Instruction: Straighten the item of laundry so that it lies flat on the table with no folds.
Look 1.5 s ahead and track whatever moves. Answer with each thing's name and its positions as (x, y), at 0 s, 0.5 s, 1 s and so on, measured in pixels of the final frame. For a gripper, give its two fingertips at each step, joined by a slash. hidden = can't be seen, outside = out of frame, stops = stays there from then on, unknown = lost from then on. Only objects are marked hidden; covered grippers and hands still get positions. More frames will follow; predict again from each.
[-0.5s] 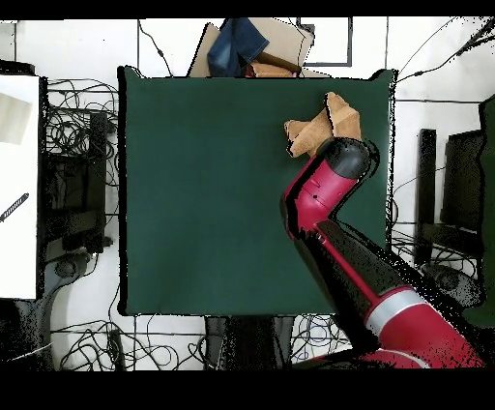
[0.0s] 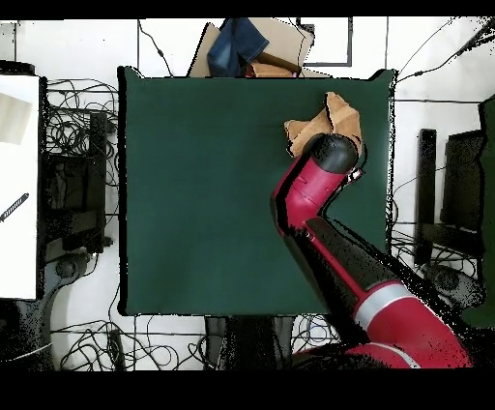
robot gripper: (319, 155)/(325, 161) (314, 154)/(320, 160) (308, 153)/(314, 159) (307, 153)/(313, 159)

